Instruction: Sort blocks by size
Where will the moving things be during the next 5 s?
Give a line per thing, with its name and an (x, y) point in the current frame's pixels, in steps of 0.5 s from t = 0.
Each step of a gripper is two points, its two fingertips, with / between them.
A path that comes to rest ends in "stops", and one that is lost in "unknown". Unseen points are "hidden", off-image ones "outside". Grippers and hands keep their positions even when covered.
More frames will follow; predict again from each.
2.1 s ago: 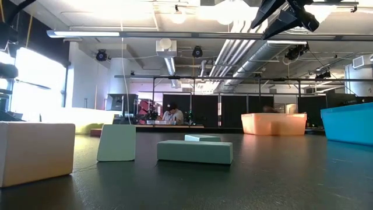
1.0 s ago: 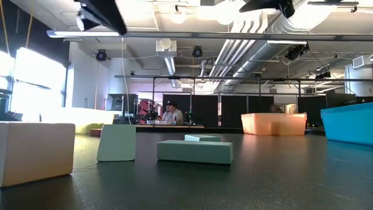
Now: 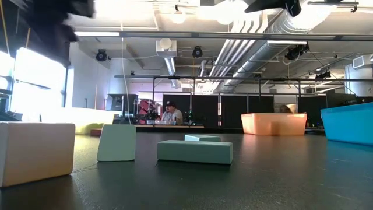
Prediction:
left gripper: (65, 63)/(52, 60) outside outside outside (9, 96)/(20, 89) (49, 100)/(59, 98) (85, 100)/(95, 102) (107, 91)/(116, 89) (121, 86)/(128, 82) stops
right gripper: (242, 0)/(244, 12) (237, 6)/(243, 19) (234, 9)/(242, 23) (234, 9)/(242, 23) (234, 12)/(243, 25) (238, 23)/(248, 35) (257, 27)/(268, 38) (321, 7)/(332, 17) outside outside outside

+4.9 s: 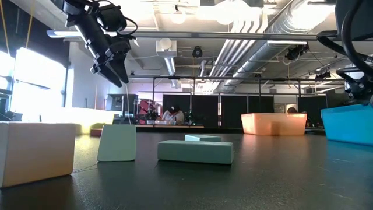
left gripper: (121, 87)/(128, 83) (123, 85)/(130, 81) (125, 84)/(132, 80) (126, 84)/(134, 79) (127, 83)/(136, 77) (132, 79)/(141, 73) (138, 71)/(146, 60) (143, 63)/(150, 46) (125, 43)/(135, 19) (151, 80)/(159, 76) (200, 115)/(209, 112)
right gripper: outside outside (303, 79)/(312, 83) (272, 93)/(280, 95) (275, 118)/(282, 118) (254, 97)/(262, 102) (248, 73)/(257, 83) (247, 48)/(256, 62) (303, 46)/(307, 67) (325, 16)/(341, 64) (331, 8)/(351, 62)

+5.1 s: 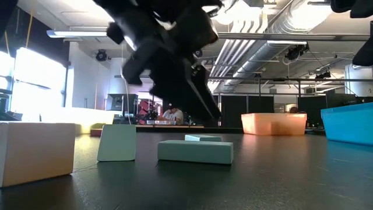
flat teal block: (203, 139) (202, 139) (202, 139) (204, 136) (208, 134) (217, 135) (222, 118) (228, 77) (231, 44) (234, 40) hidden
left gripper: (210, 121)/(220, 117) (206, 125)/(215, 122) (203, 128)/(209, 127) (201, 134)/(206, 135) (202, 139)/(208, 138) (209, 138)/(225, 132) (210, 122)/(229, 121) (216, 81)/(232, 80) (220, 50)/(236, 46) (222, 52)/(236, 46) (218, 63)/(229, 54)
right gripper: (332, 9)/(353, 62) (328, 18)/(343, 66) (323, 28)/(332, 69) (312, 33)/(321, 71) (301, 36)/(311, 72) (303, 38)/(313, 74) (291, 31)/(293, 57) (260, 12)/(256, 22) (240, 10)/(243, 20) (241, 25)/(252, 42) outside

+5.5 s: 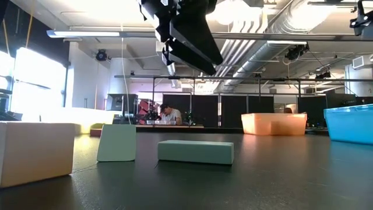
large tan block: (36, 153) (36, 153) (36, 153) (36, 153) (36, 153) (36, 153) (36, 153) (36, 153) (70, 85) (97, 55) hidden
left gripper: (214, 73)/(221, 63) (214, 74)/(222, 63) (209, 68)/(216, 53) (148, 64)/(156, 56) (73, 60)/(82, 62) (49, 32)/(69, 30) (88, 124)/(19, 116) (79, 159)/(1, 161) (89, 90)/(51, 95) (101, 58)/(92, 61) (86, 93)/(83, 96)
right gripper: outside (357, 71)/(367, 79) (342, 41)/(340, 65) (340, 38)/(335, 68) (343, 44)/(337, 76) (343, 46)/(338, 78) (358, 44)/(352, 80) (367, 44)/(360, 80) (364, 50)/(358, 84) (319, 64)/(319, 90) (262, 83)/(273, 98)

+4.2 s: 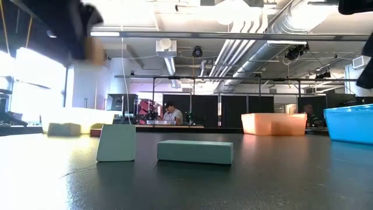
large tan block: (87, 51) (100, 57) hidden hidden hidden hidden hidden hidden hidden hidden hidden
left gripper: (96, 54)/(76, 59) (99, 68)/(94, 70) (84, 102)/(83, 105) (96, 105)/(102, 104) (112, 101)/(118, 99) (116, 100)/(121, 98) (118, 100)/(122, 98) (118, 100)/(123, 97) (120, 99)/(125, 95) (122, 97)/(127, 92) (124, 96)/(130, 89)
right gripper: (362, 52)/(356, 85) (294, 71)/(298, 93) (252, 75)/(264, 92) (251, 28)/(261, 59) outside outside outside (230, 65)/(243, 76) (230, 71)/(242, 81) (231, 82)/(241, 91) (233, 93)/(241, 100)

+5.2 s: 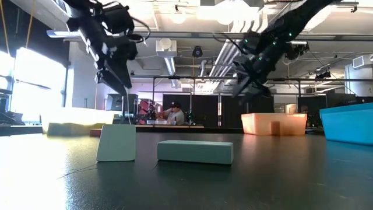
flat teal block: (195, 152) (195, 152) (195, 152) (195, 152) (188, 150) (185, 128) (250, 75) (347, 40) hidden hidden hidden
left gripper: (125, 95)/(131, 88) (90, 84)/(94, 83) (47, 73)/(50, 76) (12, 57)/(19, 56) (19, 55)/(27, 55) (23, 54)/(31, 54) (17, 54)/(25, 54) (16, 50)/(23, 50) (33, 39)/(41, 36) (47, 41)/(55, 38) (78, 82)/(86, 80)
right gripper: (233, 97)/(240, 104) (221, 94)/(224, 97) (207, 103)/(212, 106) (198, 119)/(205, 128) (195, 137)/(195, 144) (193, 126)/(189, 131) (257, 67)/(257, 70) (355, 45)/(361, 47) (359, 82)/(365, 83) (305, 51)/(314, 64) (240, 17)/(252, 45)

